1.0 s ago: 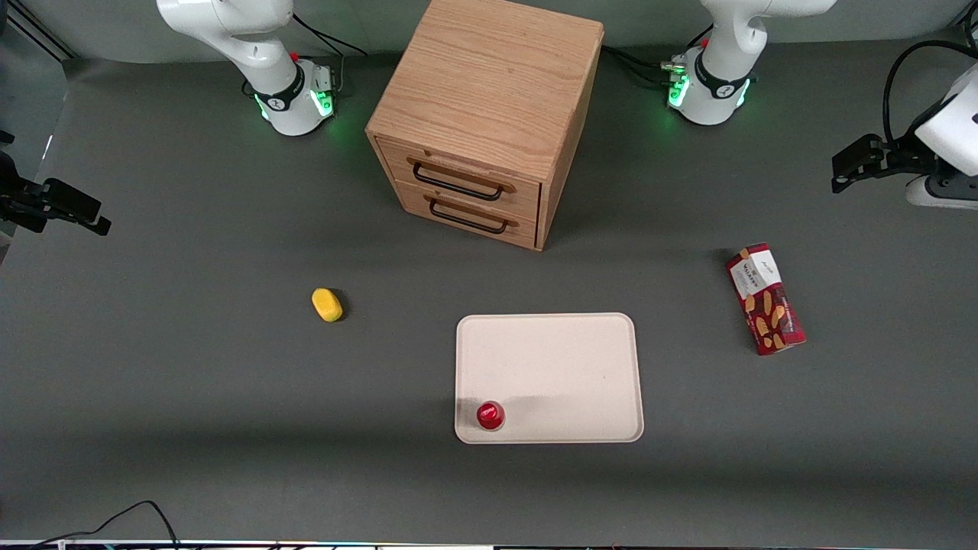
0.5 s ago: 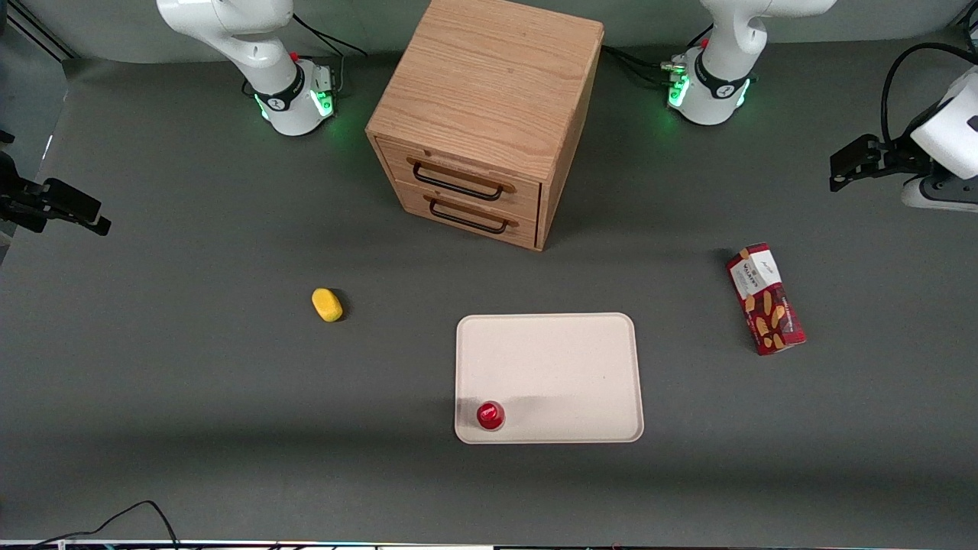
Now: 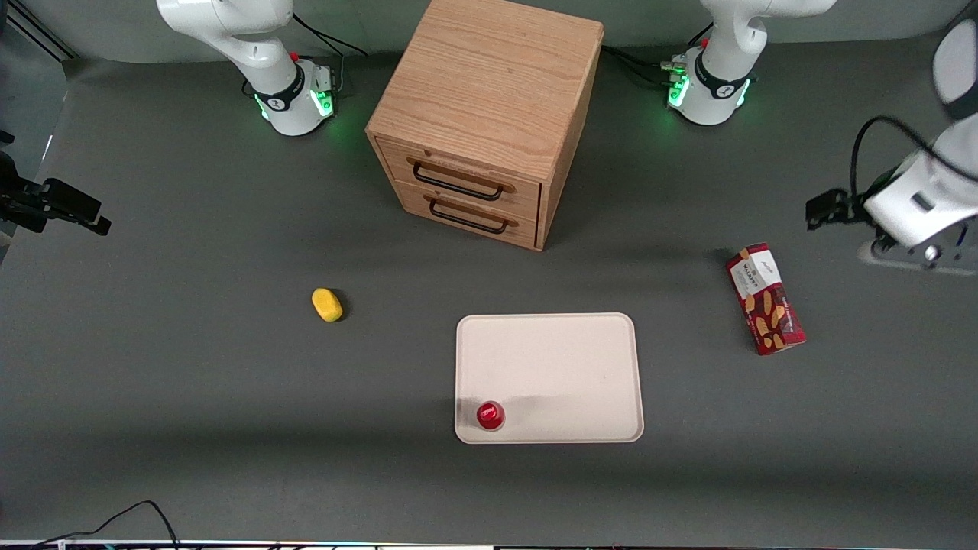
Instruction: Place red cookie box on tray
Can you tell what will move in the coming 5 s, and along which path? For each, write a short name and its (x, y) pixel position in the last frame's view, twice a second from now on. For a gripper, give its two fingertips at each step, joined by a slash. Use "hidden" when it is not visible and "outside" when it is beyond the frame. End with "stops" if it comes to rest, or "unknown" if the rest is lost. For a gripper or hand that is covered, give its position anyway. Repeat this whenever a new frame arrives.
red cookie box: (766, 299) (766, 299) (765, 299) (764, 294) (748, 277) (653, 311) (607, 348) (603, 354) (605, 354) (597, 358) (593, 361)
gripper: (810, 228)/(873, 234) (778, 289)/(828, 293) (755, 308)/(796, 312) (766, 311)/(774, 311) (748, 289)/(753, 289) (653, 319)/(658, 317) (611, 365)/(615, 363) (606, 366)/(610, 365) (608, 370)/(638, 359) (691, 295)/(745, 288) (821, 215)/(883, 217)

